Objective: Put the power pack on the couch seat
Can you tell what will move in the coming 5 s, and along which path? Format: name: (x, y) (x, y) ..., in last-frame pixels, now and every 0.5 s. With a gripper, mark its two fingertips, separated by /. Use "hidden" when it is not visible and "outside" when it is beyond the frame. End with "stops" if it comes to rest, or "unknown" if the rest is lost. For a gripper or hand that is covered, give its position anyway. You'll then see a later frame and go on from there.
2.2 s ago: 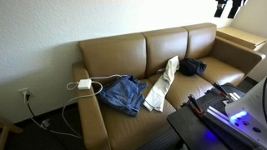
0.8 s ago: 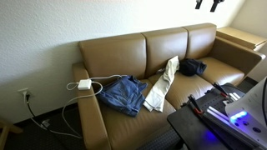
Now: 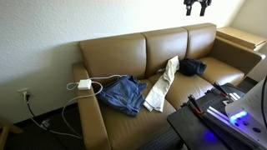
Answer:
gripper: (201, 15)/(189, 15) (161, 38)/(149, 40) (144, 47)/(132, 48) (139, 55)/(126, 55) (109, 75)/(93, 75) (103, 77)/(86, 77) (102, 91)/(86, 91) (99, 88)/(85, 84) (97, 80)/(85, 73) (95, 77)/(84, 69) (100, 80)/(92, 71)

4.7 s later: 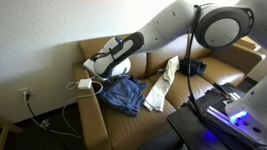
gripper: (95, 77)/(85, 69) (101, 82)/(94, 73) (97, 79)/(92, 68) (94, 77)/(87, 67) (94, 77)/(88, 67) (98, 80)/(95, 72) (100, 84)/(97, 77) (103, 88)/(101, 81) (103, 87)/(103, 81) (101, 81)/(101, 76) (97, 84)/(98, 79)

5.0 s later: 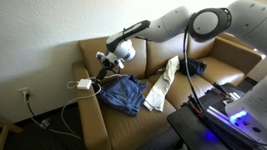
white power pack: (84, 85) (84, 85) (84, 85) (84, 85) (83, 85) (82, 85) (81, 86) (94, 72) (109, 57) (124, 41) (142, 51)
gripper: (97, 84)/(98, 79) (100, 88)/(101, 84) (99, 89)/(100, 85) (95, 85)/(98, 83) (92, 88)/(94, 86) (93, 89)/(94, 88) (93, 88)/(93, 88) (101, 71)/(101, 70) (112, 48)/(112, 48) (130, 39)/(131, 39) (152, 44)/(152, 44)

